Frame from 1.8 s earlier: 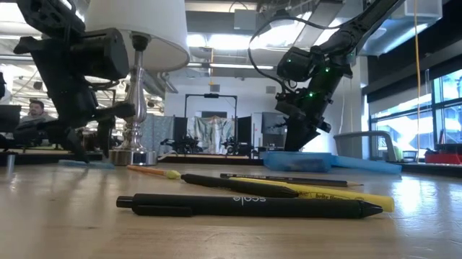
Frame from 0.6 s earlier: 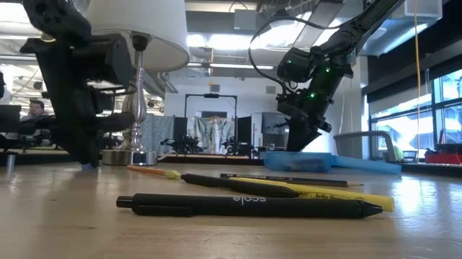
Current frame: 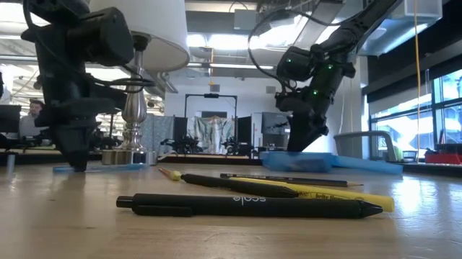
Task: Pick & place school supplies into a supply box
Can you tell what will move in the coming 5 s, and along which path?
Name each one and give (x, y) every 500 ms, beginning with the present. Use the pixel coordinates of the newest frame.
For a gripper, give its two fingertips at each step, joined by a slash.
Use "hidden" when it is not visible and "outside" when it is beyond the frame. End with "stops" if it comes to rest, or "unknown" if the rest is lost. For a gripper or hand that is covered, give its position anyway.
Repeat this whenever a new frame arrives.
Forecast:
translucent blue pen: (100, 168) (123, 157) (153, 136) (199, 79) (213, 46) (221, 41) (243, 80) (274, 133) (285, 135) (294, 141) (297, 145)
robot's left gripper: (70, 177)/(70, 177) (88, 168)/(88, 168) (145, 135)/(145, 134) (186, 92)/(186, 91) (214, 52)/(214, 51) (218, 44)/(218, 43) (204, 93)/(207, 87) (194, 109)/(198, 102) stops
robot's right gripper: (289, 154)/(293, 156) (267, 139)/(267, 141) (242, 100)/(239, 103) (233, 63)/(230, 69) (226, 6)/(222, 17) (225, 10)/(224, 13) (236, 61)/(236, 63) (274, 122)/(275, 124) (283, 113)/(285, 115) (289, 135)/(291, 136) (293, 142)/(294, 143)

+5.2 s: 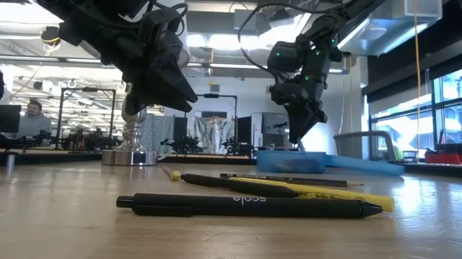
translucent blue pen: (297, 145) (297, 147) (296, 158) (295, 163) stops
robot's left gripper: (192, 110)/(196, 102) (192, 110)/(196, 102) (192, 110)/(196, 102) (194, 107)/(195, 101) (211, 97)/(212, 92) (224, 116)/(224, 113) (245, 149)/(243, 148) (252, 181)/(250, 182) (245, 190)/(243, 191) (247, 188)/(246, 188) (253, 181)/(253, 181)
robot's right gripper: (293, 142)/(294, 143) (293, 142)/(295, 143) (292, 143)/(297, 144) (273, 106)/(276, 109) (265, 76)/(265, 81) (292, 48)/(287, 58) (291, 49)/(288, 61) (292, 50)/(289, 62) (292, 50)/(289, 62) (294, 39)/(291, 52) outside

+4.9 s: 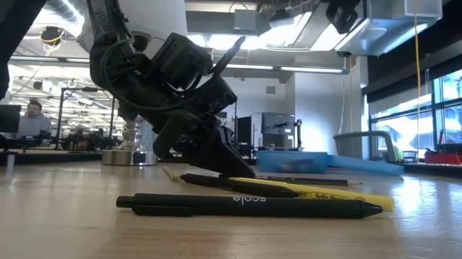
black pencil: (290, 180) (289, 179) (293, 129) hidden hidden hidden hidden hidden hidden hidden hidden
robot's left gripper: (253, 181)/(252, 181) (254, 177)/(254, 178) (264, 132)/(264, 132) (266, 56)/(266, 55) (266, 13)/(266, 12) outside outside outside outside (266, 9)/(266, 3) (244, 87)/(245, 82)
robot's right gripper: outside outside/(338, 18) (351, 17)/(346, 32) (396, 3)/(384, 17) (351, 7)/(347, 19) outside/(305, 3) outside outside outside outside (283, 22)/(284, 24)

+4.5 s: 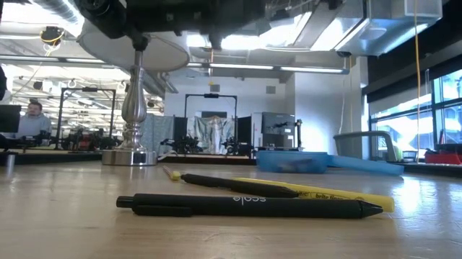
black pencil: hidden hidden hidden (298, 135) (299, 141) (298, 157) (298, 166) stops
orange pencil with yellow eraser: (172, 173) (172, 173) (172, 173) (172, 173) (172, 173) (172, 173) (176, 173) (166, 173) (139, 173) (118, 173) (137, 156)
robot's left gripper: (266, 9)/(266, 3) (244, 87)/(245, 82) (241, 91)/(243, 84) (212, 121)/(212, 119) (168, 153)/(161, 155) (171, 169)/(159, 174) (188, 162)/(177, 168) (176, 180)/(163, 186) (156, 189)/(146, 190) (169, 184)/(168, 184) (199, 157)/(199, 157)
robot's right gripper: outside (283, 22)/(284, 24) (291, 92)/(292, 93) (291, 132)/(292, 133) (293, 145)/(295, 146) (292, 144)/(294, 145) (291, 143)/(294, 145) (289, 140)/(295, 145) (288, 135)/(293, 140) (262, 88)/(262, 95) (273, 71)/(270, 80)

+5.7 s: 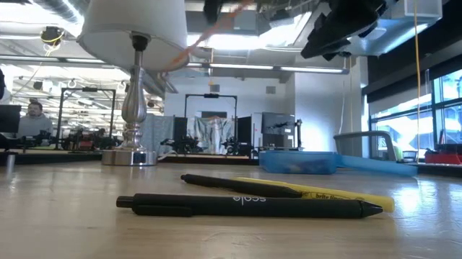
orange pencil with yellow eraser: (209, 34) (224, 4) (232, 1) (232, 1) (233, 2) (245, 15) (278, 62) (297, 109) (301, 136) (300, 150) (302, 153)
robot's left gripper: outside outside outside outside outside outside (208, 18)/(207, 11) (218, 94)/(215, 90) (209, 125)/(203, 123) (199, 157)/(190, 155) (199, 167)/(190, 166)
robot's right gripper: (307, 51)/(303, 57) outside outside outside outside outside (273, 49)/(273, 51) (289, 103)/(291, 105) (293, 142)/(294, 143) (294, 151)/(296, 152) (294, 151)/(296, 152)

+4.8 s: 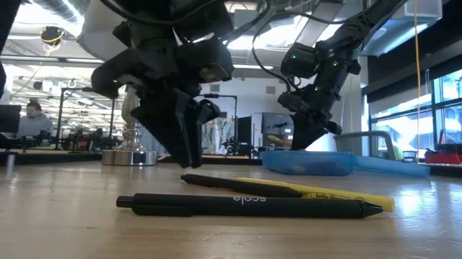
orange pencil with yellow eraser: (301, 150) (305, 159) stops
black pen: (242, 186) (242, 186) (247, 186) (256, 180) (263, 148) (269, 98) (294, 47) hidden hidden hidden hidden
yellow highlighter: (313, 194) (313, 194) (313, 194) (316, 187) stops
robot's left gripper: (197, 167)/(188, 166) (196, 172)/(187, 172) (195, 193)/(187, 194) (192, 194)/(189, 194) (188, 173)/(185, 172) (217, 111)/(216, 110) (252, 80)/(251, 79) outside outside outside outside
robot's right gripper: (294, 151)/(296, 152) (293, 151)/(297, 153) (291, 149)/(298, 153) (287, 122)/(292, 126) (288, 70)/(288, 80) outside outside (354, 8)/(346, 19) outside outside outside

